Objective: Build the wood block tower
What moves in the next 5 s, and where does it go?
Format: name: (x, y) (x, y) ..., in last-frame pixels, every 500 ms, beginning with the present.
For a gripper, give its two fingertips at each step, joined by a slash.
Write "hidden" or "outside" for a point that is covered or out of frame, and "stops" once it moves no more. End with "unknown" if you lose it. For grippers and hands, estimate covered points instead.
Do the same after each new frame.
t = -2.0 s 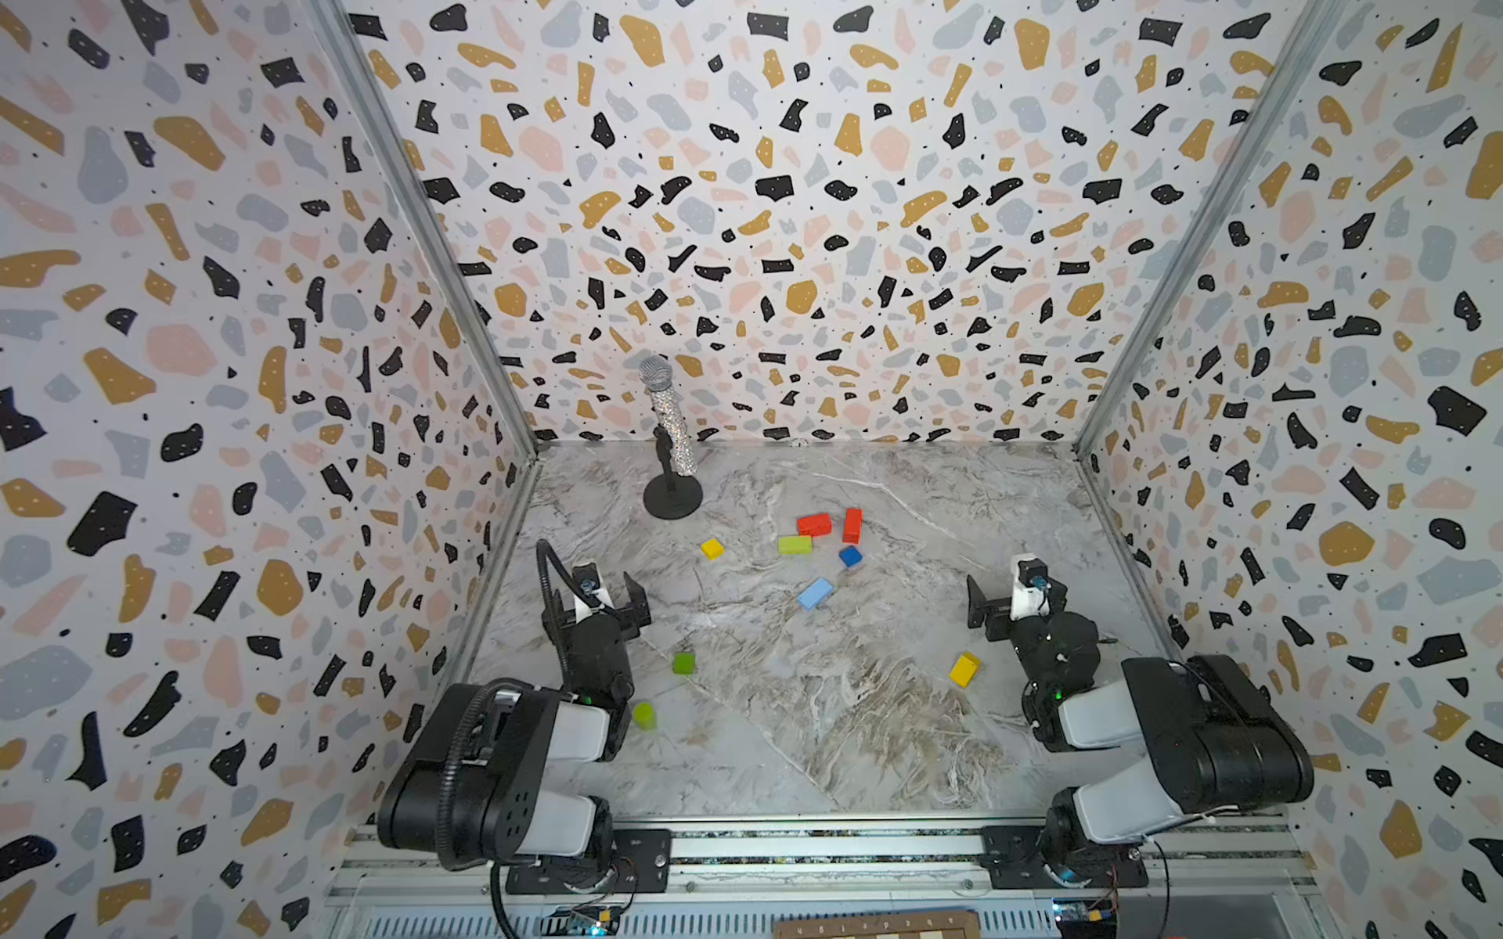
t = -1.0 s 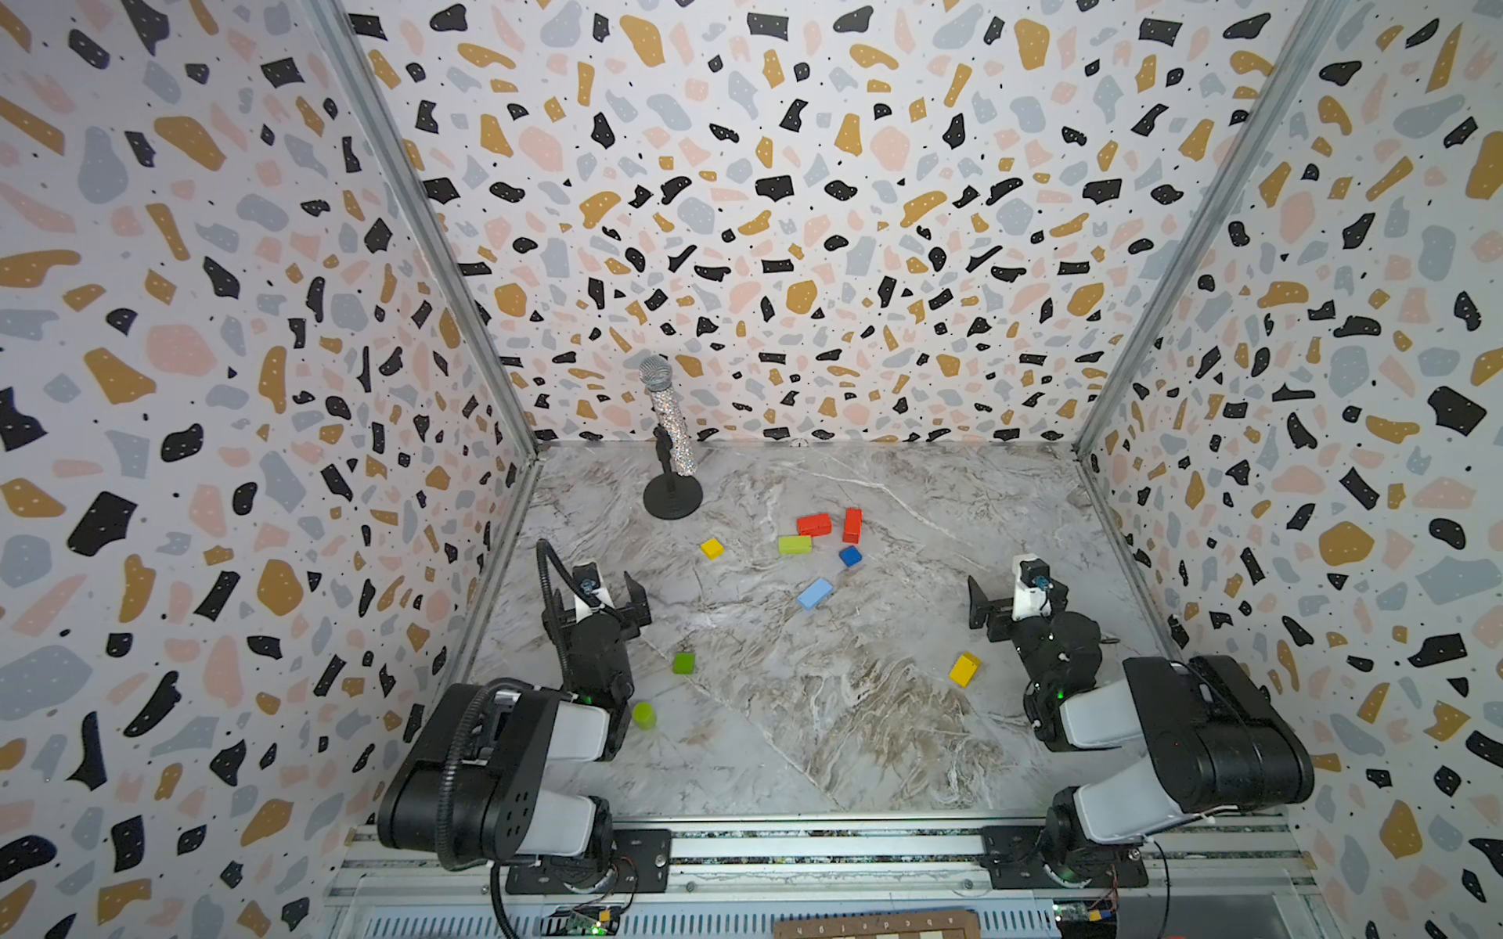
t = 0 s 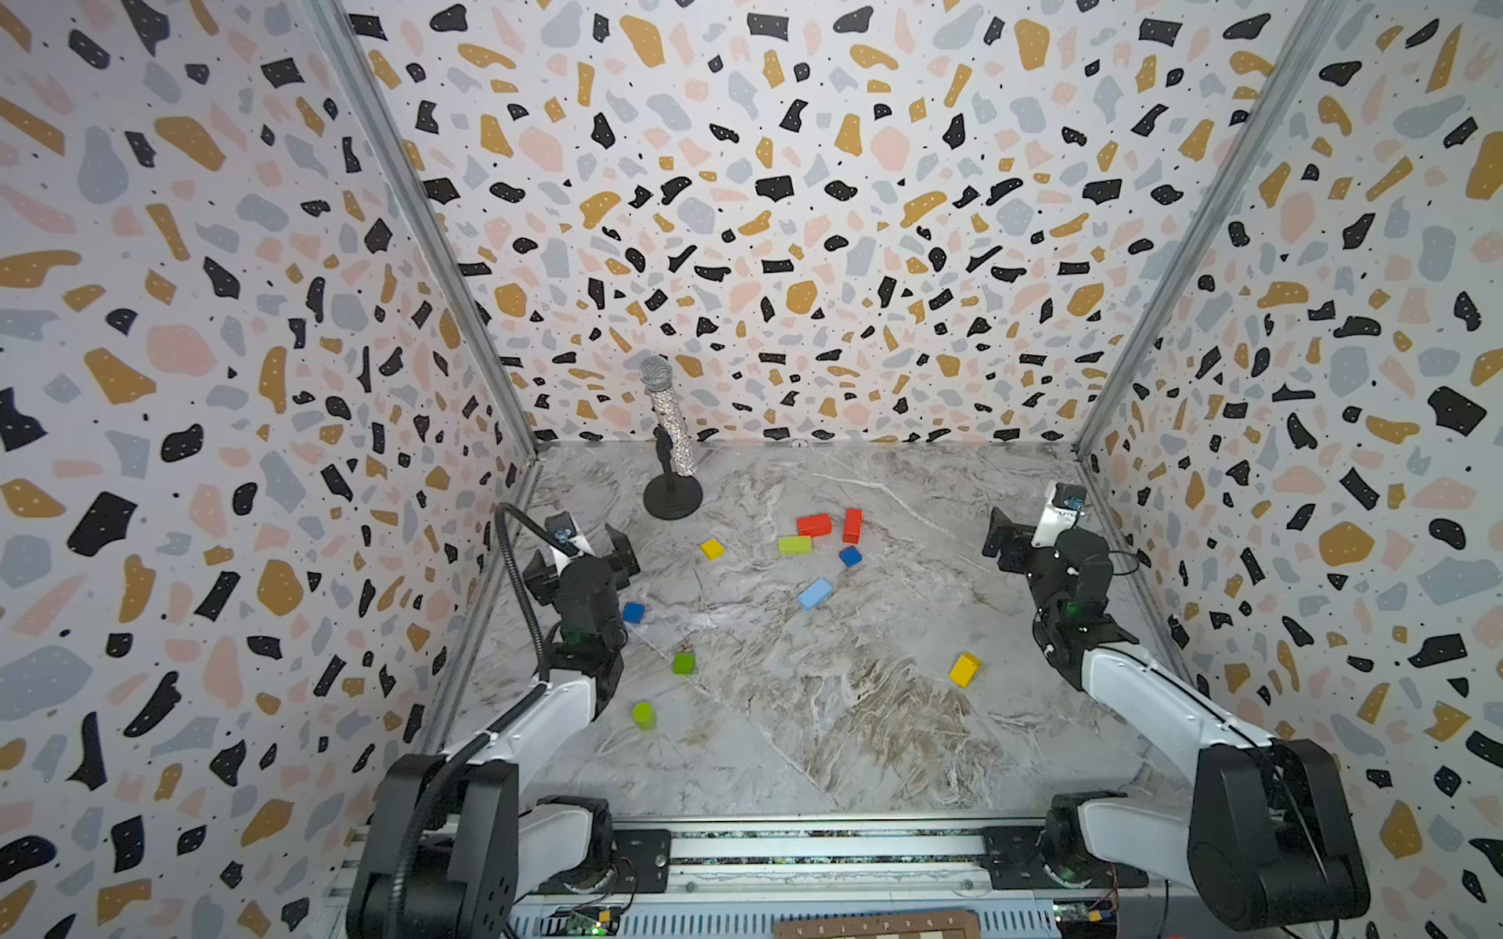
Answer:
light blue rectangular block: (815, 594) (815, 594) (815, 594) (815, 594) hidden hidden hidden hidden hidden (815, 641) (815, 641)
robot's left gripper: (542, 552)/(606, 528) (606, 539)/(670, 520) (617, 600)/(680, 579) (620, 634)/(680, 612) (623, 631)/(682, 610) (626, 632)/(685, 611) (627, 632)/(686, 611) (632, 634)/(691, 616) stops
robot's right gripper: (995, 510)/(1054, 520) (890, 535)/(926, 527) (830, 572)/(868, 550) (816, 614)/(853, 582) (799, 600)/(833, 569) (799, 598)/(826, 574) (801, 598)/(823, 578) (804, 633)/(819, 606) (799, 658)/(805, 622) (799, 646)/(809, 614) (837, 632)/(838, 631)

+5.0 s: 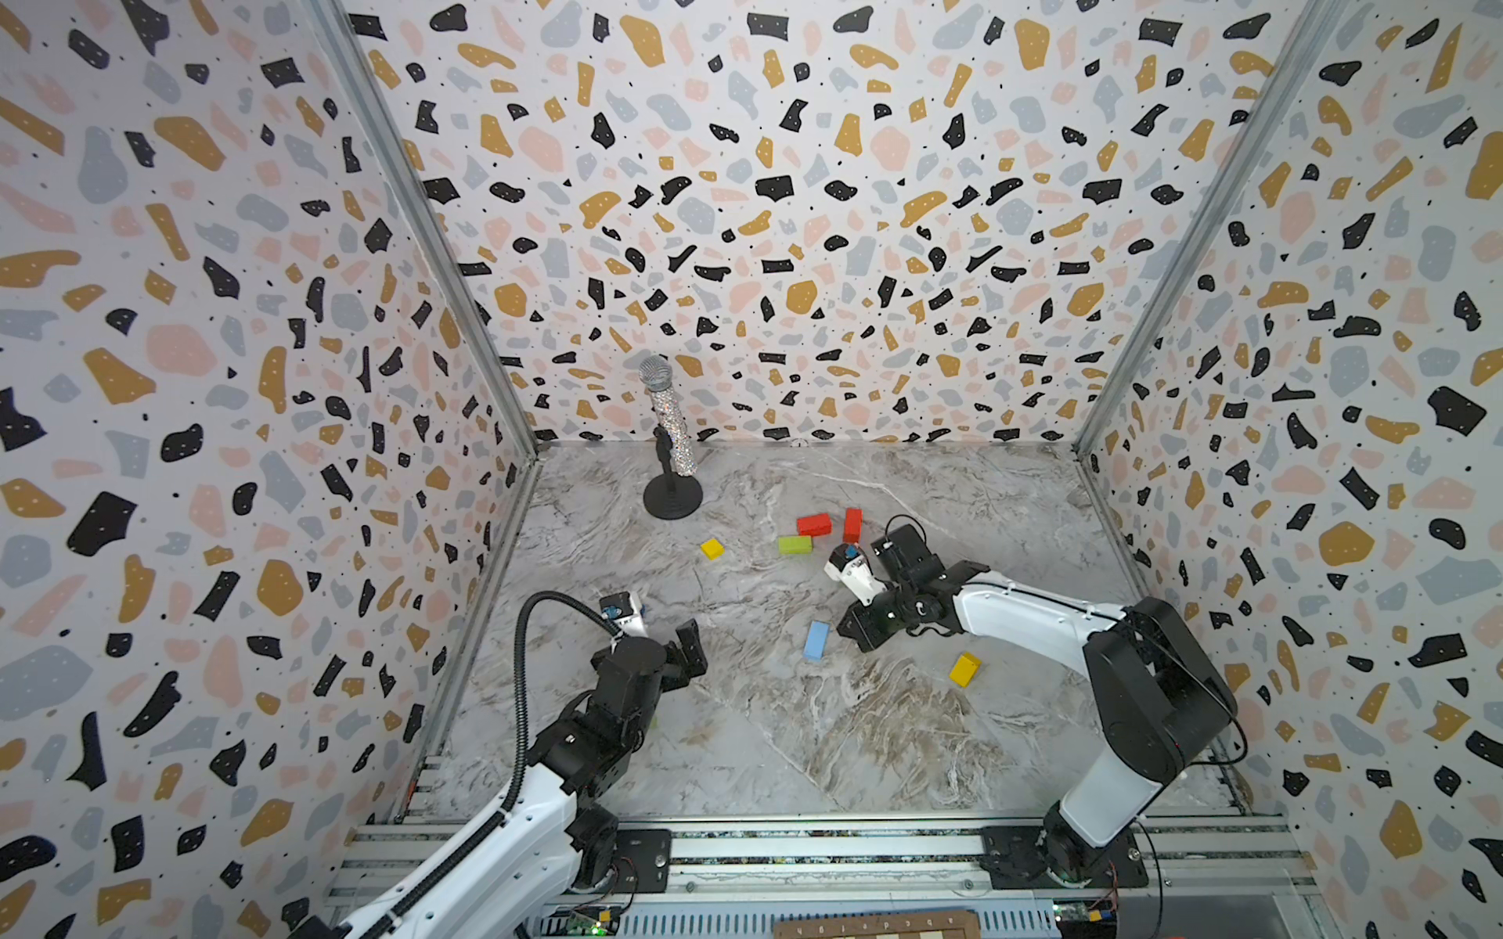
robot's right gripper: (837, 631)/(838, 630) (839, 641)/(840, 641) (834, 638)/(835, 637) (825, 631)/(826, 630) (818, 629)/(820, 628) (822, 624)/(823, 623) (805, 546)/(807, 545) (823, 547)/(824, 546) (817, 539)/(819, 539) stops

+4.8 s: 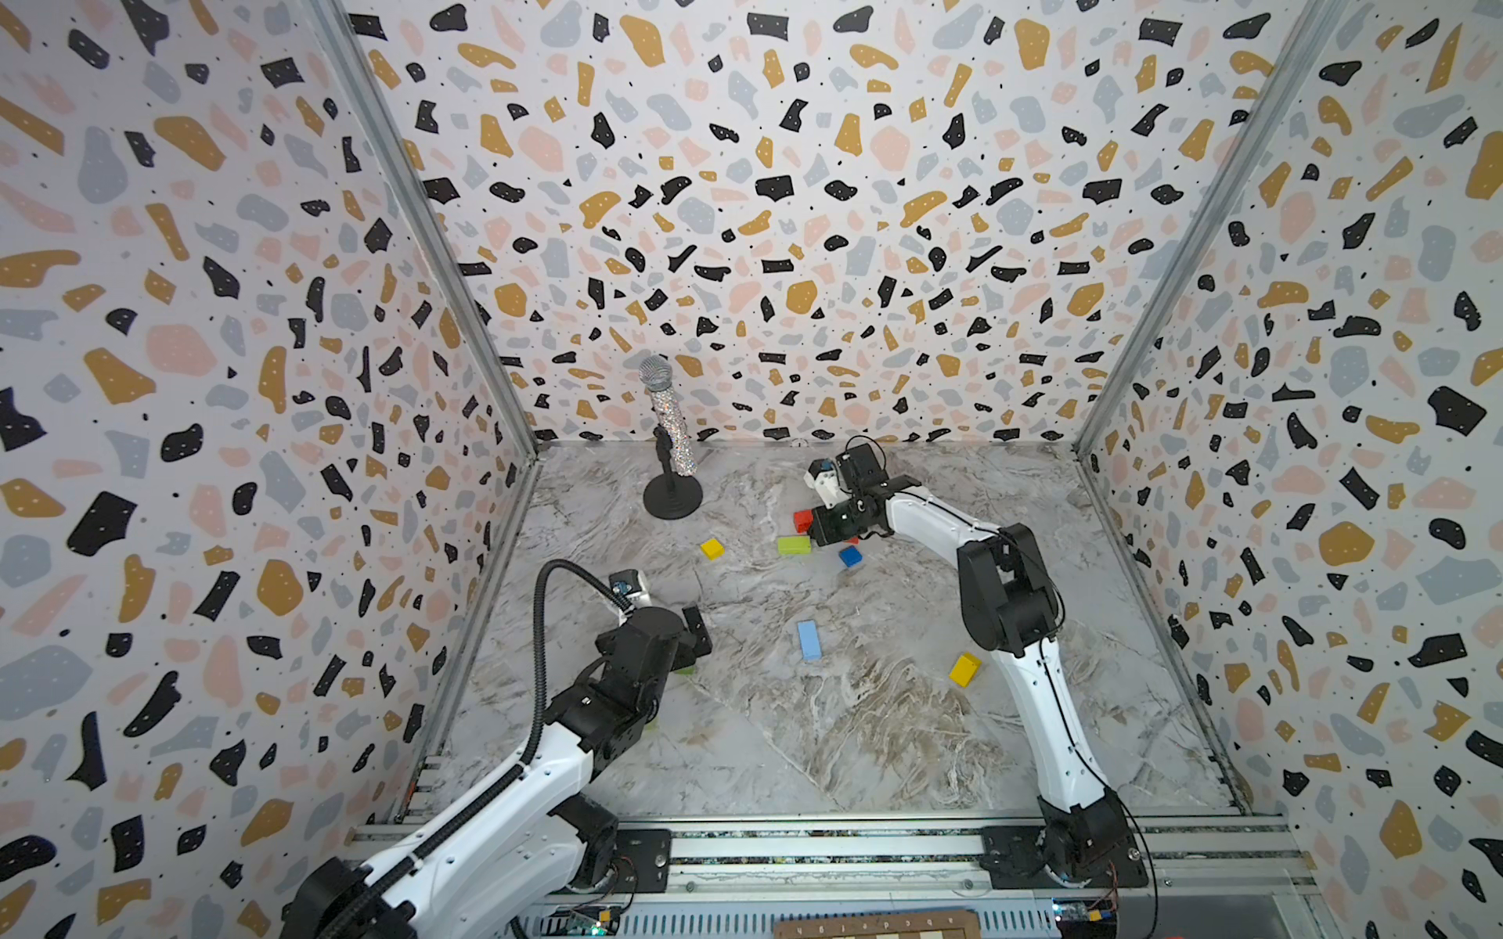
robot's left gripper: (635, 626)/(696, 608) (637, 627)/(698, 610) (636, 626)/(696, 608) (632, 634)/(693, 614) (633, 637)/(694, 618) (635, 634)/(696, 616) (635, 632)/(695, 613) (637, 641)/(697, 623) (645, 636)/(703, 621) (686, 583)/(738, 572) (727, 549)/(772, 542)
robot's right gripper: (806, 534)/(807, 533) (810, 548)/(811, 547) (808, 563)/(809, 562) (820, 551)/(822, 551) (808, 537)/(810, 537) (799, 539)/(801, 539) (794, 556)/(796, 555) (785, 563)/(786, 563) (793, 563)/(795, 562) (828, 515)/(852, 512) (862, 548)/(894, 550)

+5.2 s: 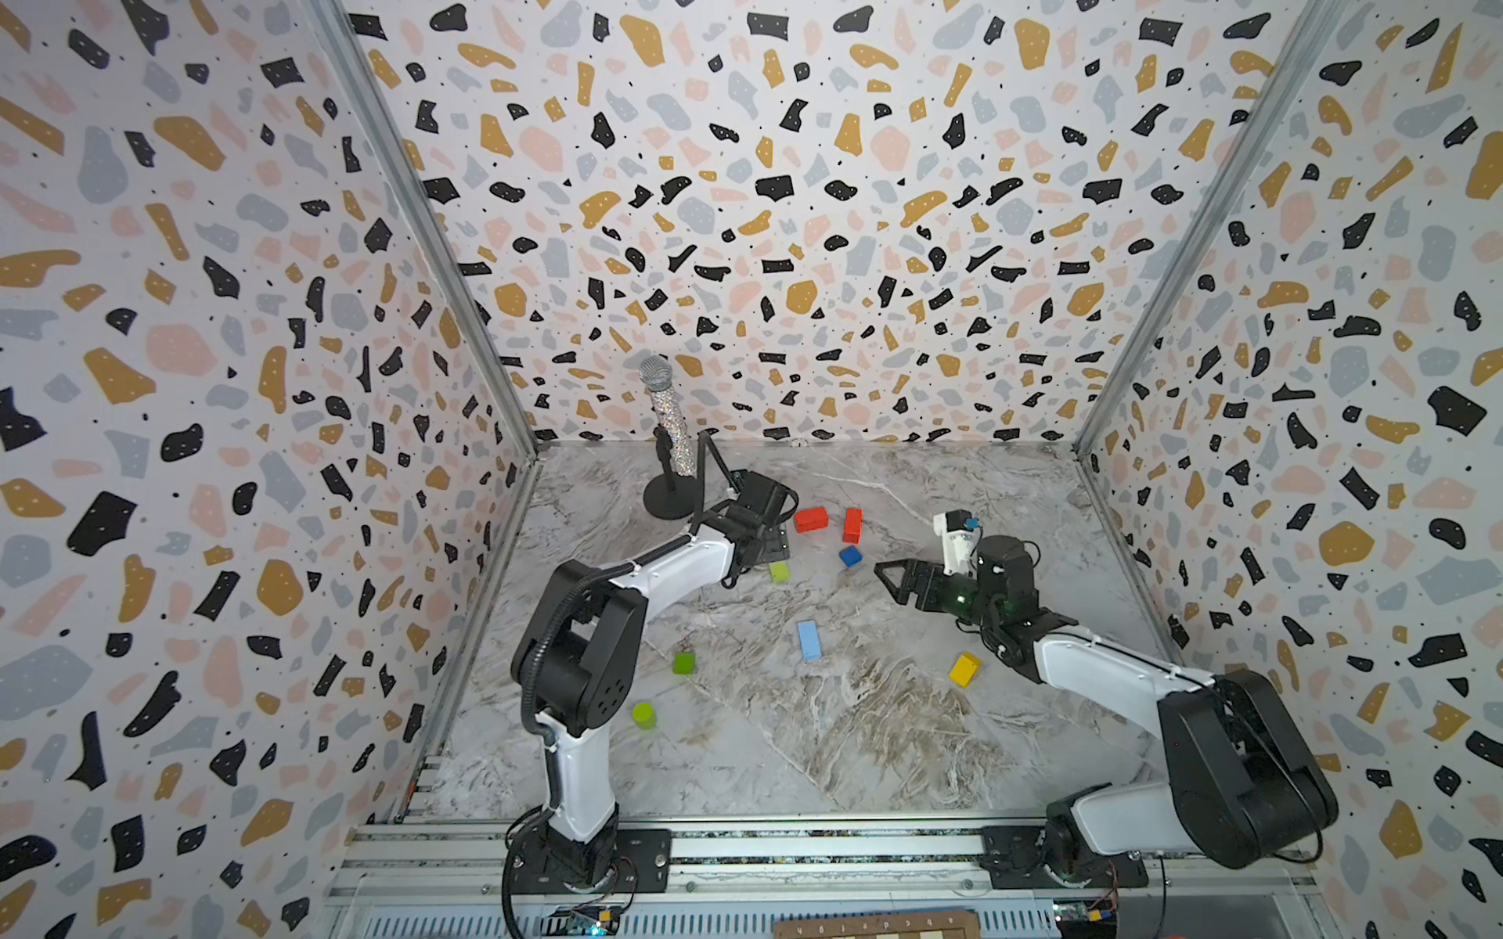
lime green rectangular block: (777, 566) (777, 566) (777, 566) (776, 567) (773, 570) (771, 570) (795, 570) (836, 599) (831, 627) stops
robot's left gripper: (734, 546)/(778, 540) (751, 548)/(788, 542) (755, 553)/(789, 549) (757, 558)/(785, 555) (764, 558)/(780, 556) (763, 559)/(778, 557) (785, 550)/(801, 547) (827, 576)/(845, 573) (819, 615)/(837, 611) stops
robot's right gripper: (877, 566)/(912, 572) (906, 562)/(938, 569) (905, 562)/(933, 568) (902, 561)/(932, 566) (901, 561)/(931, 566) (903, 560)/(932, 566) (920, 564)/(946, 574) (944, 562)/(970, 575) stops

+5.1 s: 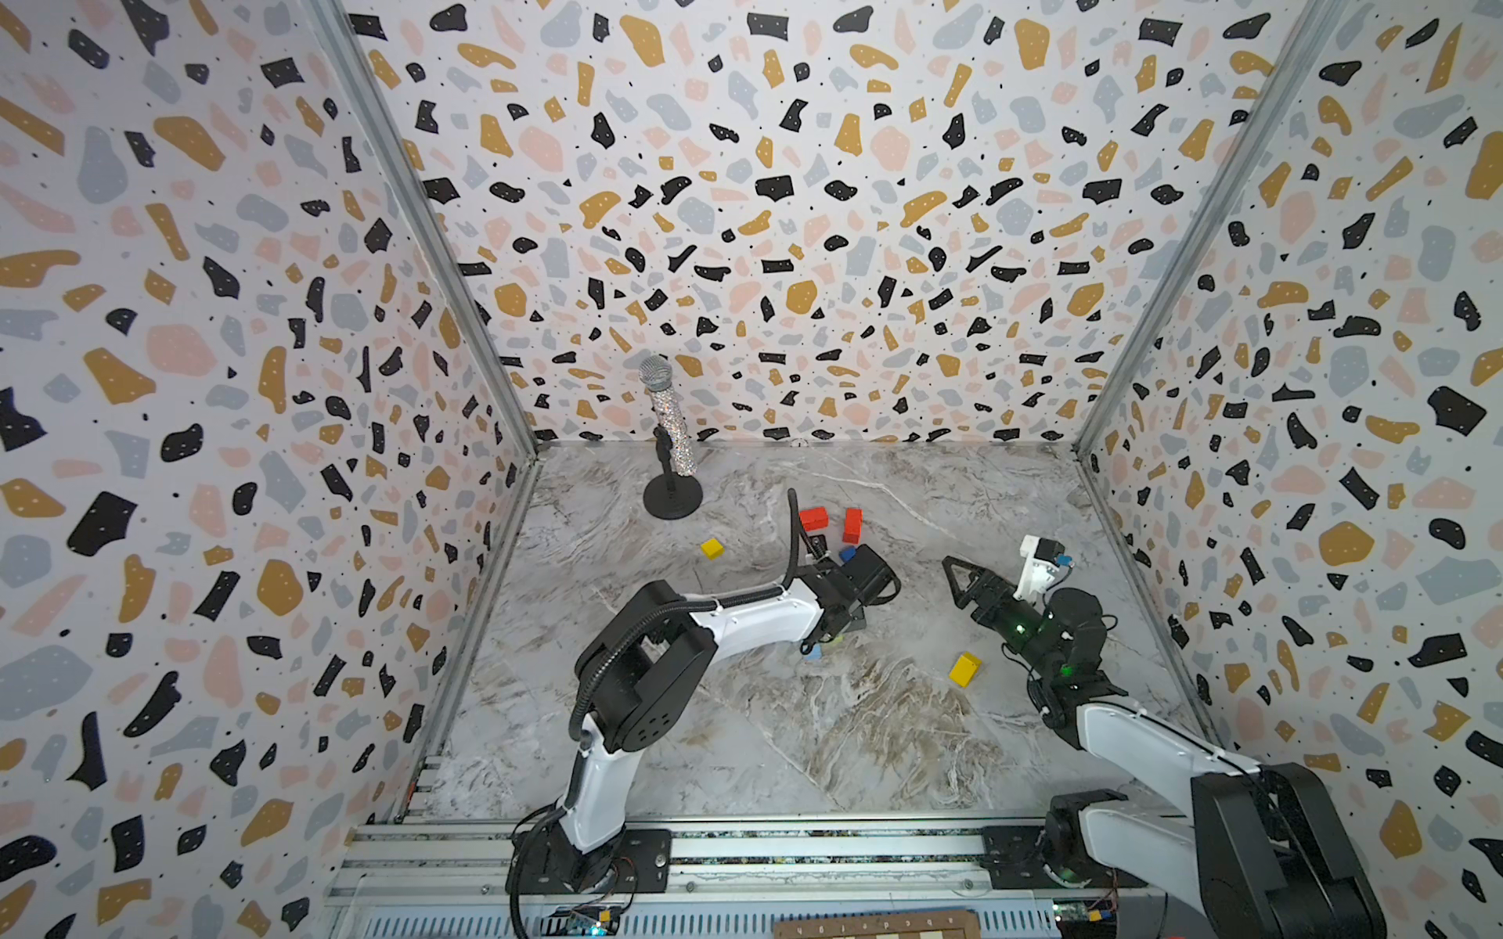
robot's left gripper: (822, 613)/(840, 610) (820, 615)/(839, 611) (813, 614)/(841, 609) (774, 596)/(822, 584) (745, 626)/(789, 617) (769, 634)/(807, 625) (784, 639)/(821, 630) (797, 645)/(831, 634) (803, 645)/(837, 634) (803, 634)/(837, 622) (791, 616)/(826, 604)
robot's right gripper: (948, 559)/(973, 573) (949, 558)/(974, 571) (949, 558)/(974, 572) (936, 562)/(960, 573) (888, 573)/(900, 574) (860, 610)/(865, 610) (848, 623)/(853, 623) stops

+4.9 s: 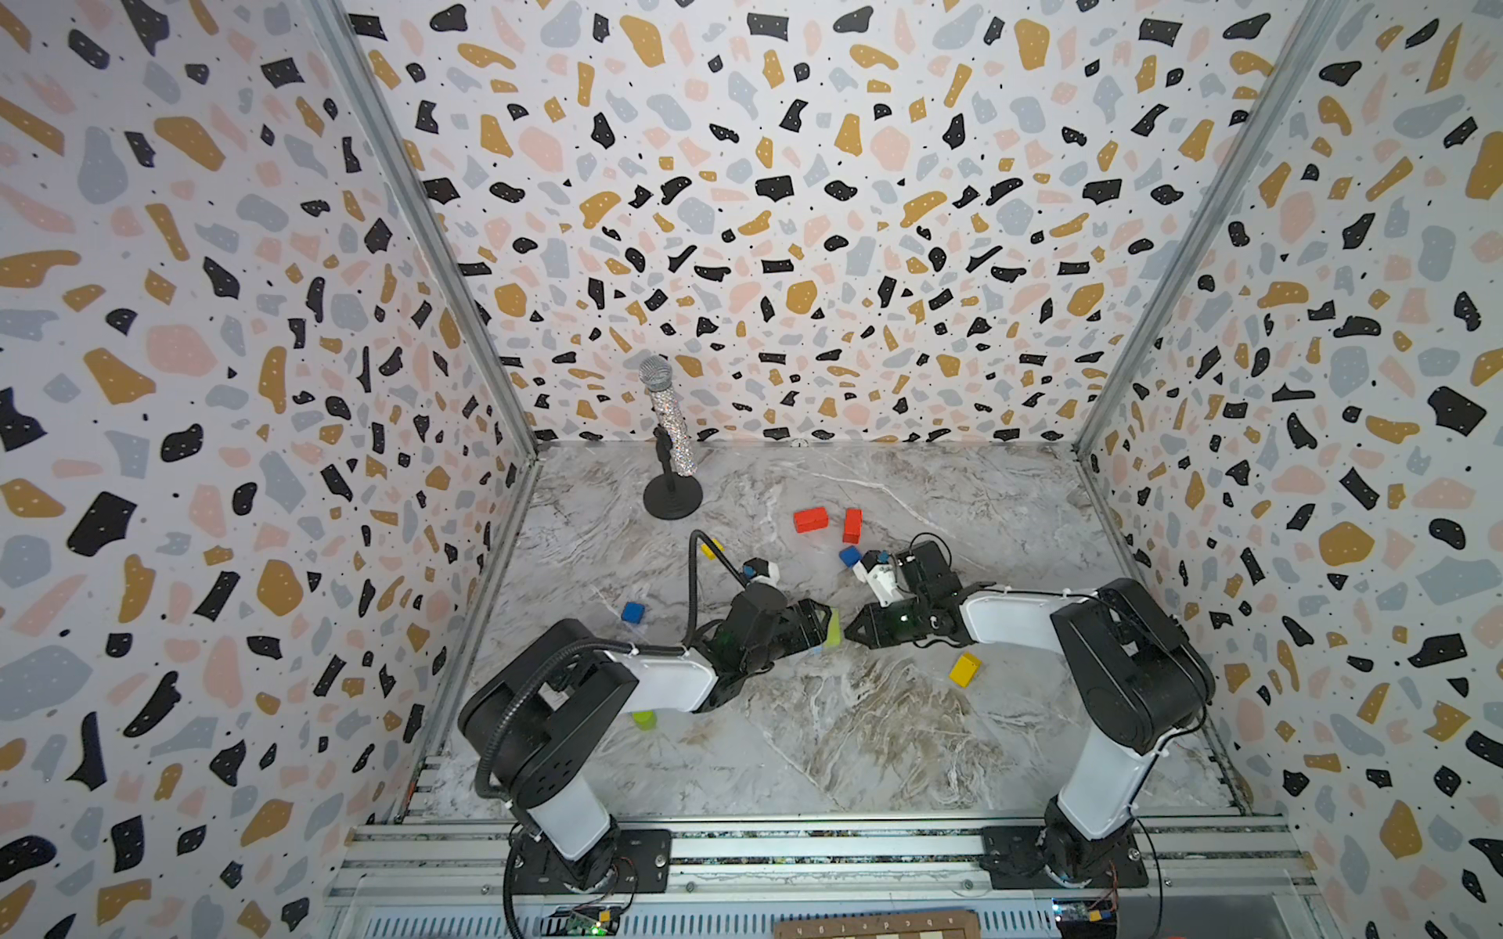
robot's left gripper: (794, 623)/(829, 611) (747, 612)/(797, 600) (707, 612)/(765, 603) (692, 625)/(750, 616) (687, 628)/(745, 618) (682, 635)/(740, 625) stops
robot's right gripper: (846, 634)/(851, 633) (835, 582)/(841, 581) (834, 579)/(840, 578) (826, 589)/(832, 587) (823, 596)/(829, 594) (823, 603)/(829, 602) (823, 607)/(829, 605) (824, 601)/(833, 598) (806, 513)/(835, 503) (795, 520)/(836, 504) (793, 520)/(835, 504)

